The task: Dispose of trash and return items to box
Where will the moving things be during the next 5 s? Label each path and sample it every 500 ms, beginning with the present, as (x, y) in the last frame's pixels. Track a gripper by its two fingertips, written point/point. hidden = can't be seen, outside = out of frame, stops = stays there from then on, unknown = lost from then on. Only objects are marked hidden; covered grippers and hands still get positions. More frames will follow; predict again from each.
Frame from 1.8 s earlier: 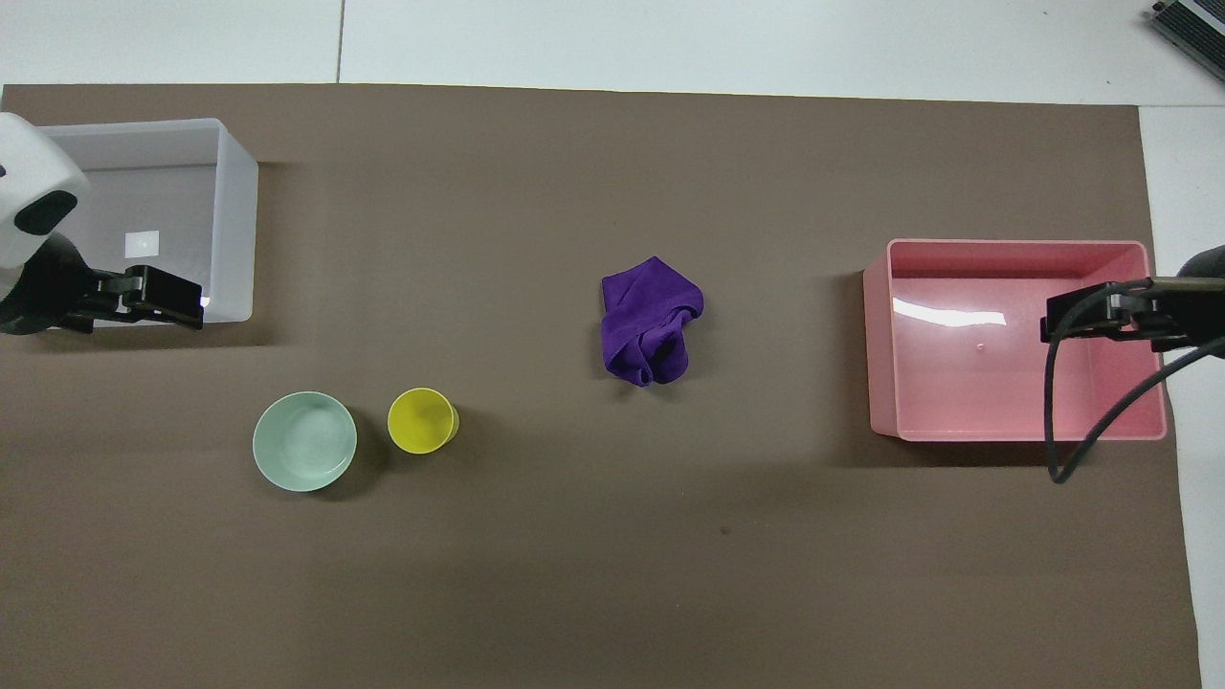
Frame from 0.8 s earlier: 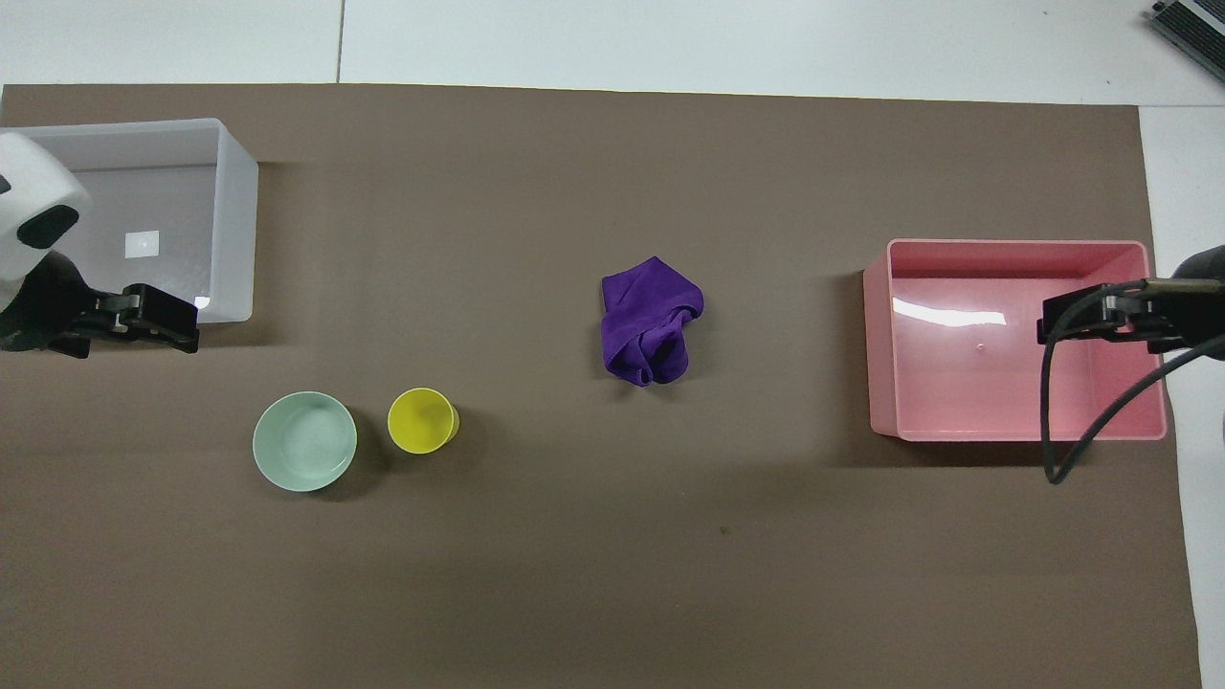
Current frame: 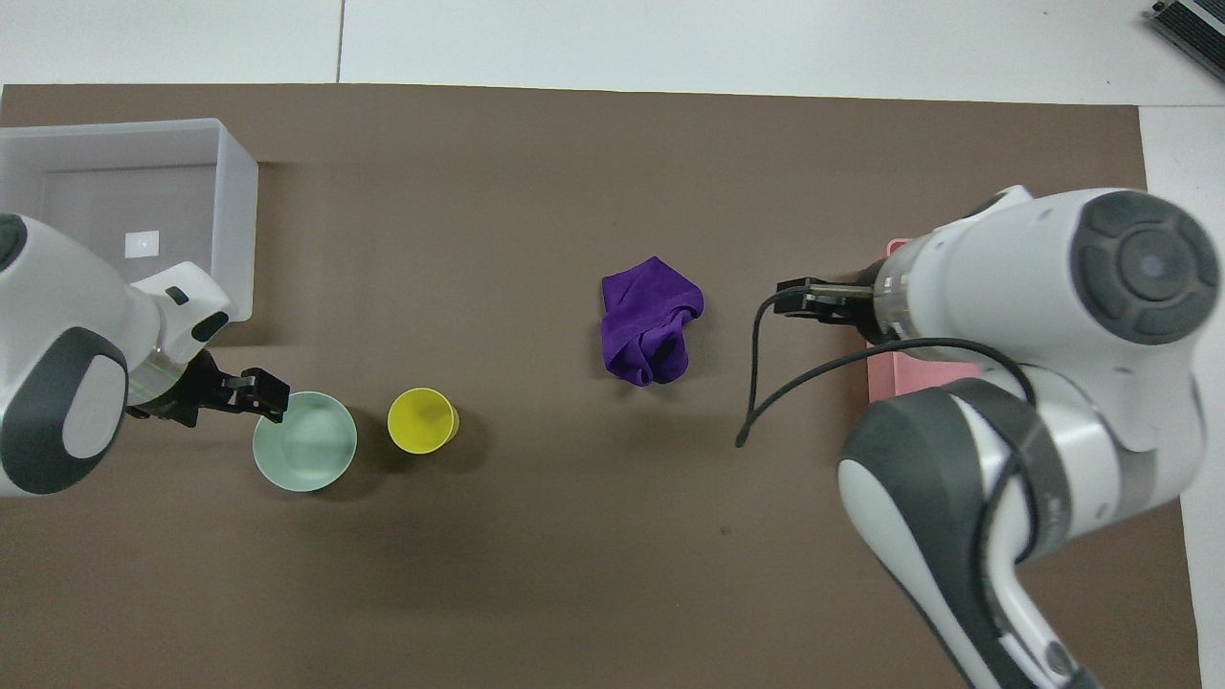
pale green bowl: (304, 440) (304, 440) (310, 449) (249, 415) (150, 314) (69, 219) (106, 213) (134, 217) (149, 218) (149, 218) hidden
purple cloth: (651, 322) (651, 322) (651, 322) (656, 322) (758, 326) (874, 331) (992, 349) (1054, 357) (1063, 368) (995, 373) (993, 375)
robot's left gripper: (272, 409)/(192, 413) (308, 455)/(237, 458) (286, 460)/(269, 462) (219, 424)/(216, 424) (75, 312)/(71, 312) (29, 240)/(26, 241) (91, 233)/(88, 234) (127, 239)/(104, 249) (111, 194)/(41, 220) (206, 274)/(119, 288) (379, 355)/(303, 359)
robot's right gripper: (893, 318)/(805, 307) (742, 306)/(668, 302) (676, 328)/(611, 330) (670, 323)/(650, 324) (709, 307)/(702, 306) (880, 311)/(871, 309) (1074, 327)/(1064, 326) (1172, 337)/(1163, 337) (1067, 350)/(1060, 349) (1019, 351)/(978, 348) (1028, 320)/(948, 311)

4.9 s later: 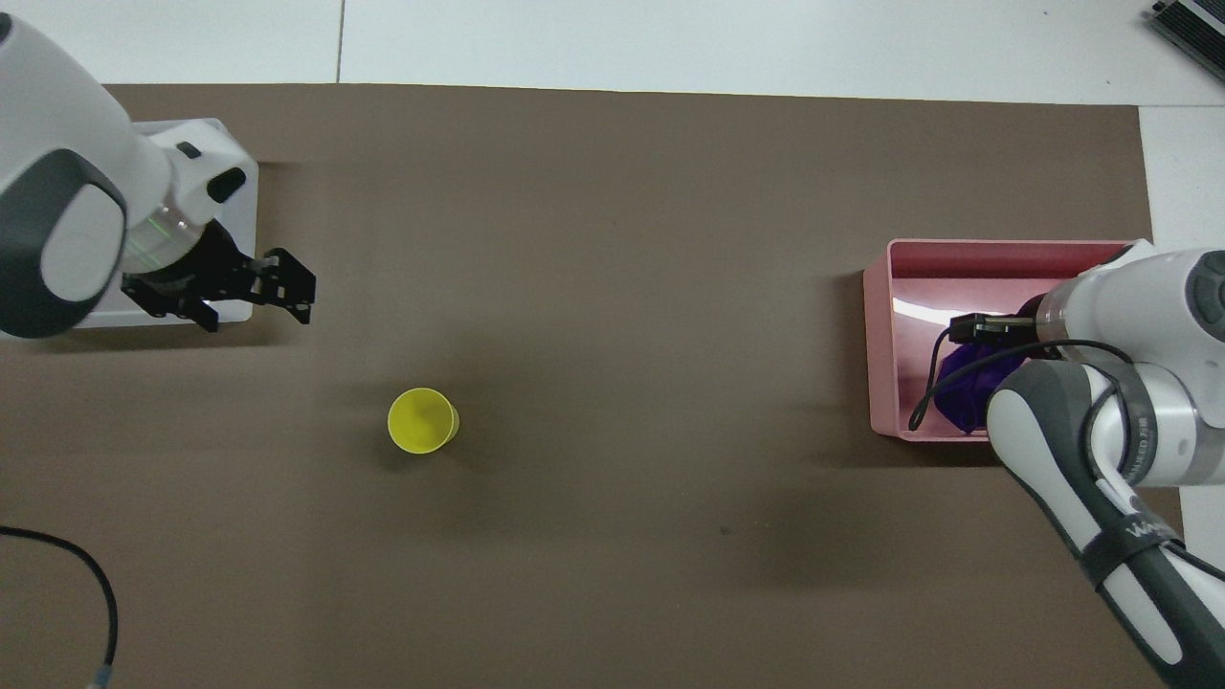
yellow cup: (423, 421) (423, 421) (419, 420) (382, 386) (224, 285) (94, 207) (114, 209) (145, 222) stops
robot's left gripper: (365, 341)/(286, 346) (422, 423)/(356, 422) (406, 421)/(386, 421) (366, 391)/(364, 392) (180, 295)/(178, 296) (35, 219)/(33, 220) (90, 220)/(89, 221) (123, 237)/(121, 238) (126, 220)/(94, 233) (91, 190)/(10, 210) (170, 277)/(72, 283)
robot's right gripper: (1033, 324)/(954, 316) (1028, 311)/(939, 293) (1140, 329)/(1033, 311) (1223, 342)/(1109, 330) outside/(1114, 340) (1203, 356)/(1095, 358) (1212, 350)/(1101, 352) (1212, 349)/(1101, 345) (1208, 349)/(1098, 345) stops

